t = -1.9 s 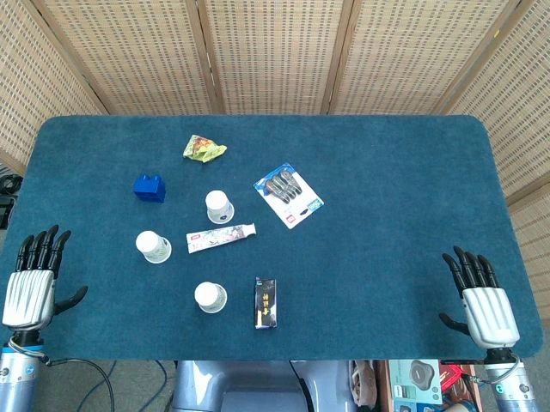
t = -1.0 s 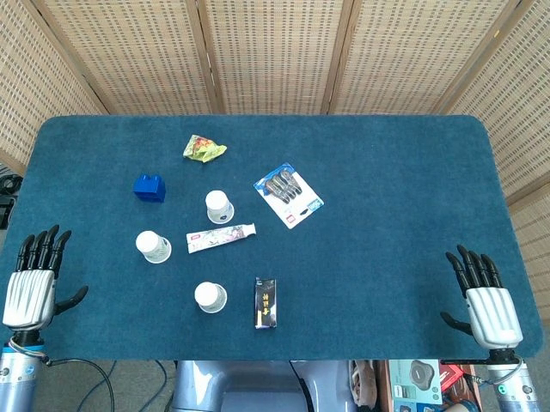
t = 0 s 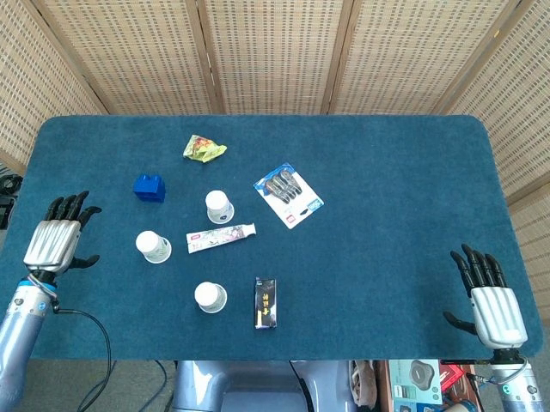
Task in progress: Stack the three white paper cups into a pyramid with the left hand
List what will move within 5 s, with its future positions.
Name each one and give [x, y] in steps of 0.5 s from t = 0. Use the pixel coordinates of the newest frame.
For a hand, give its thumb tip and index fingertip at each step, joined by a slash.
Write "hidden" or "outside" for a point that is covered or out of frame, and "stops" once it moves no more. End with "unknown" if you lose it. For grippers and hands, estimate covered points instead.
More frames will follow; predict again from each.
white paper cup: [153, 246] [153, 246] [153, 246] [154, 247] [156, 248] [166, 255] [181, 281] [181, 288] stops
left robot hand: [98, 257]/[101, 209] [117, 256]/[124, 212] [133, 259]/[142, 217] [145, 259]/[151, 225] [149, 259]/[155, 228] [156, 268]/[165, 234] [170, 293]/[184, 260] [171, 299]/[185, 266] [170, 303]/[186, 269] [167, 303]/[187, 264] [159, 292]/[179, 243]

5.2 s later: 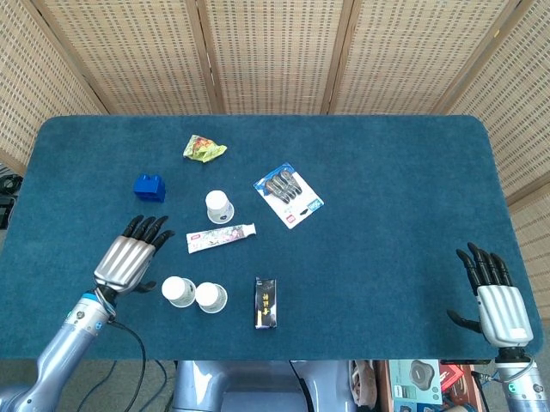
white paper cup: [219, 207] [219, 207] [219, 207] [219, 207] [219, 208] [219, 209] [220, 211] [216, 214] [186, 245] [180, 276] [182, 285]
left robot hand: [156, 284]/[174, 233] [162, 241]/[174, 190] [186, 217]/[192, 168] [203, 215]/[212, 170] [212, 218]/[219, 179] [215, 220]/[221, 186] [214, 222]/[221, 188] [207, 227]/[215, 190] [174, 260]/[188, 221] [169, 289]/[185, 253] [171, 298]/[188, 262]
right robot hand: [448, 311]/[457, 250] [451, 309]/[463, 248] [455, 307]/[468, 246] [461, 305]/[478, 244] [463, 304]/[481, 243] [467, 302]/[486, 242] stops

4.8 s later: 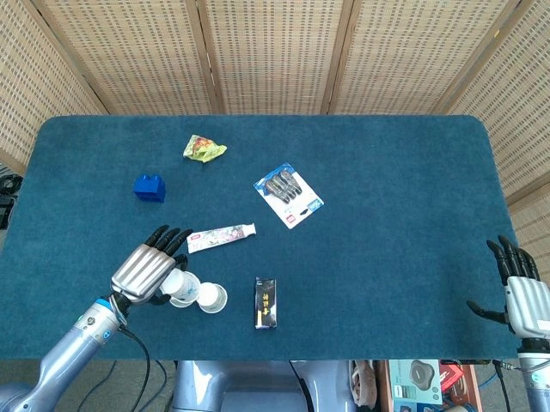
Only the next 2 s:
left robot hand: [169, 297]/[186, 262] [174, 299]/[192, 264] [176, 298]/[198, 259] [172, 294]/[197, 242] [150, 288]/[165, 230]

